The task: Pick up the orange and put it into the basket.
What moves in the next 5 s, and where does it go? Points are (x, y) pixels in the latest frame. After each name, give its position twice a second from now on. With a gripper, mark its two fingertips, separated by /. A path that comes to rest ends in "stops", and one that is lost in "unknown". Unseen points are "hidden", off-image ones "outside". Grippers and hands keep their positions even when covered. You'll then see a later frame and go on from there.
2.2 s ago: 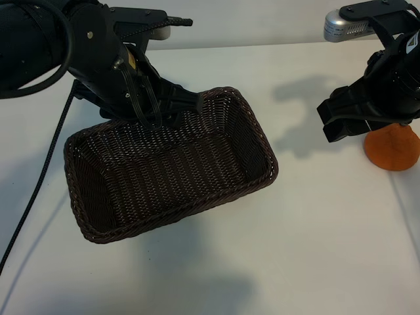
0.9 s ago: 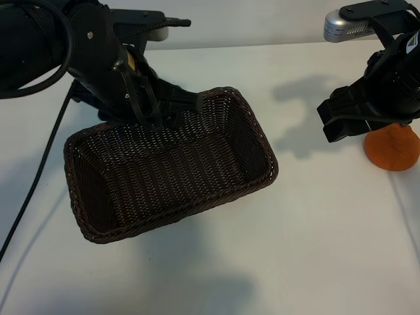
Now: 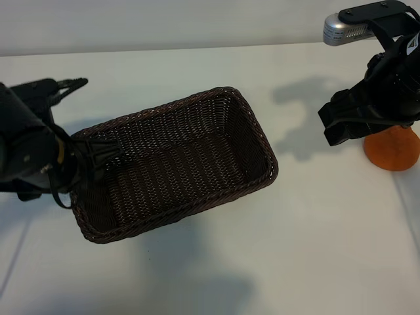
dark brown wicker basket: (171, 165) (171, 165) (171, 165) (175, 166) (179, 167) (183, 168) (184, 172) (184, 172) (182, 156) (179, 133) (199, 115)
robot's left gripper: (54, 182)/(91, 172) (45, 177)/(79, 163) (62, 178)/(94, 164) (80, 192)/(110, 180) (93, 200)/(122, 188) (100, 193)/(121, 184) (97, 181)/(118, 171) (102, 166)/(121, 156) (100, 136)/(117, 123) (96, 123)/(109, 108) (110, 100)/(122, 85)

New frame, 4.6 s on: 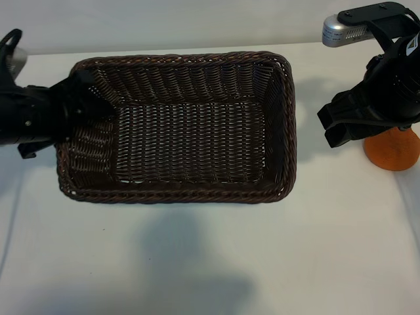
dark brown wicker basket: (178, 129) (205, 112) (224, 102) (223, 114) (223, 123) (223, 128) (224, 133) (228, 138) stops
robot's left gripper: (97, 122)/(110, 108) (113, 97)/(125, 81) (156, 104)/(168, 90) (154, 123)/(167, 110) (153, 124)/(166, 111) (154, 134)/(167, 121) (154, 135)/(167, 122) (152, 139)/(175, 117) (141, 133)/(165, 113) (121, 120)/(149, 106) (61, 98)/(95, 94)

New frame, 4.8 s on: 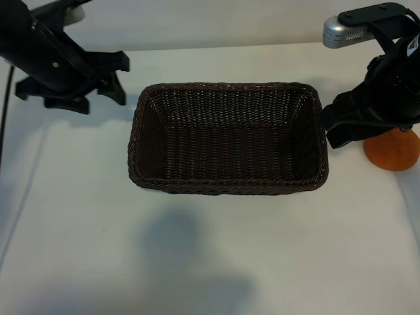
robot's left gripper: (94, 106)/(125, 98) (35, 83)/(72, 83) outside outside outside outside outside outside outside outside outside
robot's right gripper: (335, 140)/(367, 131) (335, 140)/(367, 131) (335, 139)/(366, 130) (334, 138)/(366, 129) (334, 138)/(365, 128) (334, 137)/(366, 127) (335, 137)/(366, 127) (335, 137)/(366, 127) (335, 137)/(366, 127) (336, 132)/(367, 122) (361, 112)/(395, 105)

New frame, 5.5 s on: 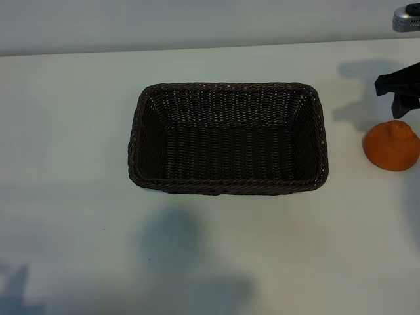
orange: (392, 146) (392, 146) (393, 145) (397, 142) (408, 130) (416, 110) (384, 110) (331, 116) (306, 132) (282, 147) (271, 156)
robot's right gripper: (398, 112)/outside (386, 123)/(418, 122) (384, 138)/(414, 137) (399, 138)/(404, 138) (413, 116)/(418, 115) outside (397, 99)/(403, 99) (316, 106)/(321, 105) (289, 107)/(294, 105) (277, 130)/(281, 128) (270, 153)/(274, 151)

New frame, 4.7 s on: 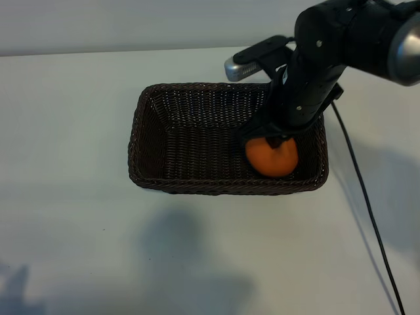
robot's right gripper: (272, 142)/(275, 141) (270, 157)/(273, 156) (255, 157)/(280, 144) (249, 153)/(277, 140) (240, 123)/(270, 110) (268, 70)/(299, 60) (371, 33)/(405, 29) outside outside outside outside

